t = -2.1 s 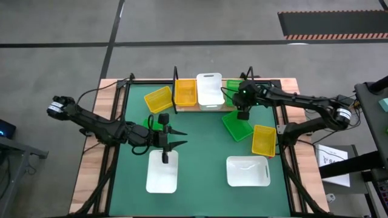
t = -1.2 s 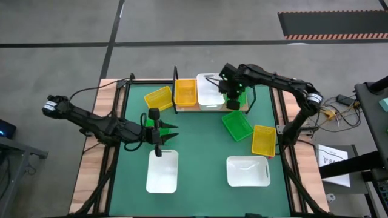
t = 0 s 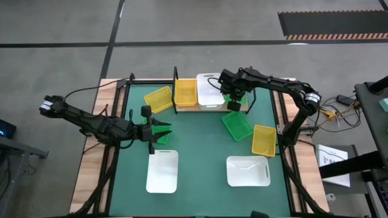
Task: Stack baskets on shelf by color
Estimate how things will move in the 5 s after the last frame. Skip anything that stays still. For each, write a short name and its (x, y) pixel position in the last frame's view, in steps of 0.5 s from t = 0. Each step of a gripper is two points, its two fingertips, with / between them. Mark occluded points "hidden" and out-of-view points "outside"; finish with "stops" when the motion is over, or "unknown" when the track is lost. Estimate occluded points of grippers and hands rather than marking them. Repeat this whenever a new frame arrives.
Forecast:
robot's left gripper: (171, 124)/(172, 130) (172, 125)/(172, 130) (172, 125)/(172, 130) (172, 125)/(172, 130) (172, 125)/(172, 130) (172, 125)/(172, 130) (172, 124)/(172, 130) (174, 126)/(175, 131) (178, 123)/(179, 128) (156, 121)/(160, 123) (161, 125)/(164, 128)
robot's right gripper: (232, 96)/(232, 96) (237, 104)/(237, 104) (230, 94)/(230, 94) (230, 85)/(230, 85) (230, 80)/(230, 80) (225, 82)/(225, 82) (215, 123)/(215, 123) (220, 133)/(220, 133) stops

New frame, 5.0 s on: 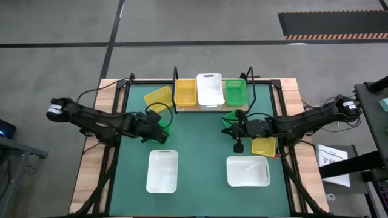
green plastic basket: (156, 131) (156, 131) (156, 131) (171, 133) (186, 134) (192, 134) (191, 134) (190, 134) (194, 135) (210, 119) (232, 95)
robot's left gripper: (161, 125)/(164, 128) (169, 130)/(172, 133) (169, 130)/(172, 133) (174, 135)/(174, 136) (197, 141)/(197, 142) (197, 143)/(197, 148) (190, 128)/(189, 135) (184, 125)/(183, 131) stops
robot's right gripper: (221, 131)/(221, 131) (221, 131)/(221, 131) (221, 131)/(221, 131) (222, 132)/(222, 132) (222, 132)/(222, 131) (217, 138)/(217, 131) (201, 147)/(200, 140) (190, 151)/(189, 144) (188, 148)/(188, 148) (206, 144)/(206, 144) (226, 106)/(226, 105)

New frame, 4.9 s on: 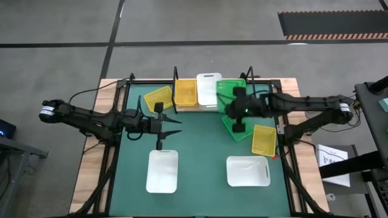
green plastic basket: (231, 96) (237, 89) stops
robot's right gripper: (224, 109)/(224, 109) (231, 97)/(231, 97) (233, 96)/(233, 96) (233, 97)/(233, 95) (233, 93)/(233, 91) (233, 95)/(233, 95) (229, 101)/(229, 100) (230, 100)/(230, 100) (226, 99)/(226, 99) (221, 96)/(221, 96) (223, 97)/(223, 97)

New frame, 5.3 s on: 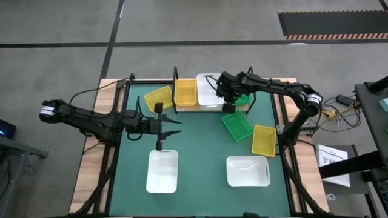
yellow plastic basket: (159, 99) (159, 99) (159, 99) (159, 99) (159, 99) (159, 99) (159, 99) (159, 98) (148, 89) (162, 110) (178, 138)
robot's left gripper: (181, 124)/(181, 130) (181, 123)/(181, 130) (181, 123)/(181, 129) (181, 123)/(181, 129) (173, 112)/(175, 117) (156, 107)/(158, 111) (160, 104)/(162, 108) (157, 107)/(157, 107) (148, 101)/(148, 101) (158, 123)/(158, 123) (170, 149)/(170, 149)
robot's right gripper: (224, 98)/(224, 98) (224, 102)/(224, 102) (228, 127)/(228, 127) (217, 140)/(217, 140) (218, 136)/(218, 136) (223, 135)/(223, 135) (223, 136)/(223, 136) (223, 136)/(223, 136) (222, 136)/(222, 136) (221, 136)/(221, 135) (220, 138)/(218, 130)

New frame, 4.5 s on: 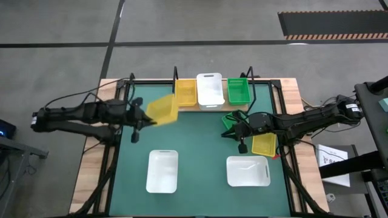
yellow plastic basket: (162, 110) (178, 138) (182, 141) (186, 145) (190, 147) (193, 135) (197, 116) (191, 100) (187, 90) stops
robot's left gripper: (158, 123)/(158, 123) (170, 149)/(170, 149) (180, 157)/(180, 157) (181, 158)/(181, 158) (182, 156)/(181, 158) (182, 142)/(179, 151) (162, 104)/(167, 113) (154, 98)/(160, 105) stops
robot's right gripper: (221, 136)/(221, 135) (220, 138)/(218, 130) (216, 145)/(211, 136) (205, 154)/(199, 147) (202, 155)/(201, 155) (205, 154)/(205, 154) (198, 125)/(198, 125) (186, 103)/(186, 103) (182, 99)/(182, 99) stops

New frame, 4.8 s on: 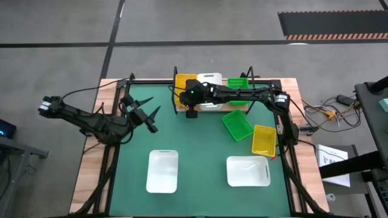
robot's left gripper: (154, 98)/(160, 105) (154, 98)/(160, 106) (154, 98)/(160, 106) (158, 101)/(163, 109) (161, 104)/(166, 112) stops
robot's right gripper: (181, 99)/(181, 99) (181, 101)/(181, 97) (188, 107)/(188, 101) (199, 138)/(198, 133) (212, 141)/(211, 137) (214, 139)/(214, 136) (214, 138)/(214, 136) (219, 142)/(218, 139) (235, 142)/(235, 136) (234, 142)/(234, 136) (238, 145)/(239, 139)

